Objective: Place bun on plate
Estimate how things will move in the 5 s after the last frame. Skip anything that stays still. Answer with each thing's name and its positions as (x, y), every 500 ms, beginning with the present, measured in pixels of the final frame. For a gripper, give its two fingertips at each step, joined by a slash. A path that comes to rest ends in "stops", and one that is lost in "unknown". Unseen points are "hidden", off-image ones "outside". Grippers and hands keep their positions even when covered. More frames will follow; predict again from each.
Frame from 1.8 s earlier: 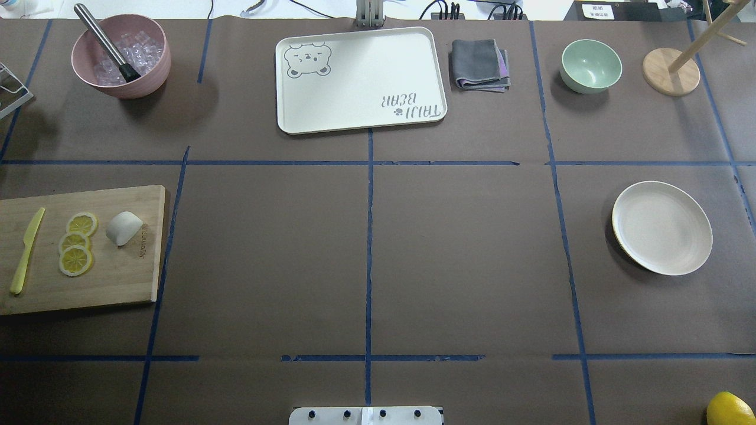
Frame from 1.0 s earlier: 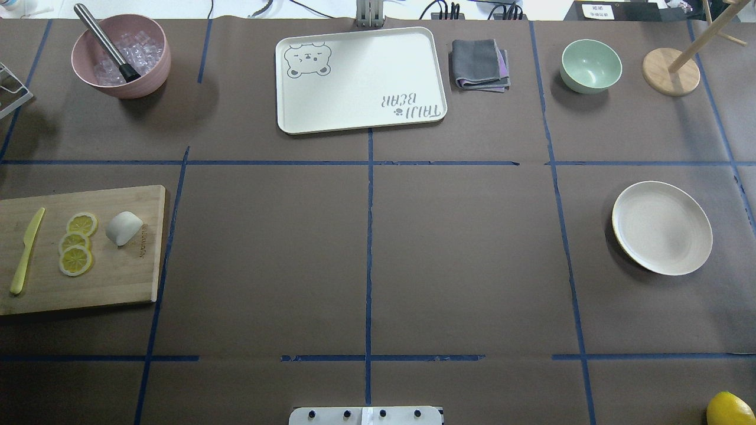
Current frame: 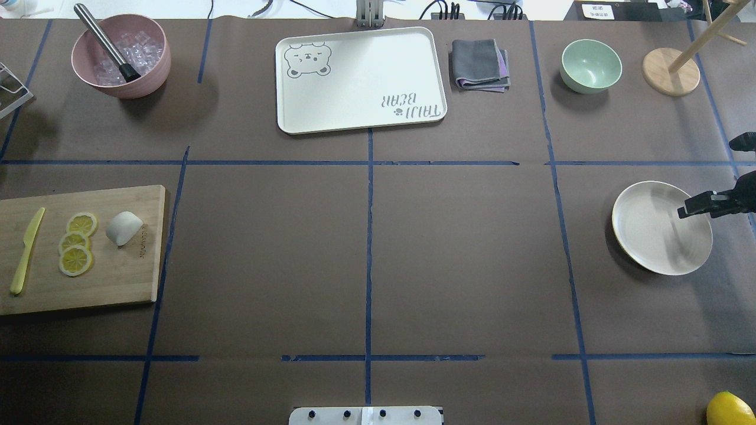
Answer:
round white plate: (661, 228) (660, 228) (621, 214) (528, 201) (419, 212) (380, 219) (365, 225) stops
robot's right gripper: (681, 213)/(713, 213) (696, 222)/(702, 222) (670, 205)/(671, 205) (566, 184)/(568, 184) (456, 200)/(458, 200) (414, 216)/(416, 216) (406, 220)/(417, 220) (457, 195)/(501, 192) (633, 173)/(675, 157) outside outside

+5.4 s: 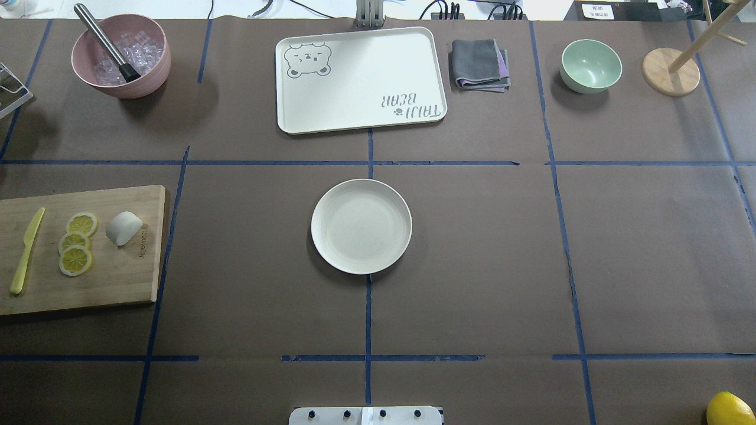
white bun: (124, 228) (124, 228) (124, 228) (124, 228) (127, 227) (170, 213) (242, 209) hidden hidden (373, 235) (373, 235)
robot's left gripper: outside (36, 180)/(73, 194) (94, 208)/(126, 228) (109, 222)/(139, 243) (123, 230)/(134, 239) (163, 212)/(172, 216) (286, 218)/(298, 220) (368, 234)/(380, 234) (361, 240)/(385, 241) (342, 216)/(386, 218) (270, 195)/(313, 202)

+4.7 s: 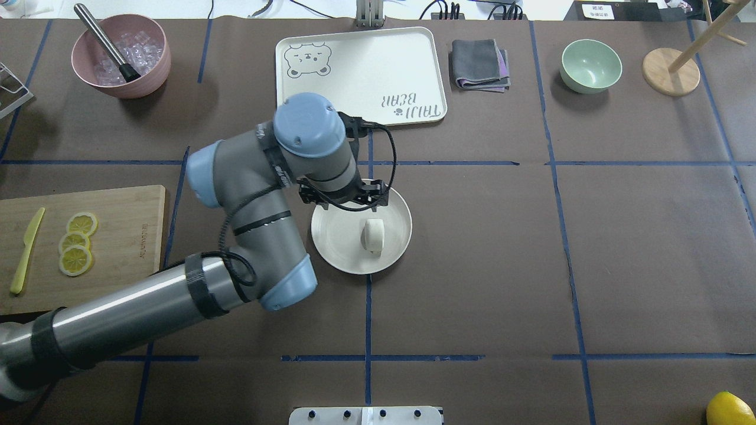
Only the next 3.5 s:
robot's left gripper: (331, 208)/(375, 209) (227, 186)/(268, 196) (62, 162)/(103, 174) outside outside outside outside outside

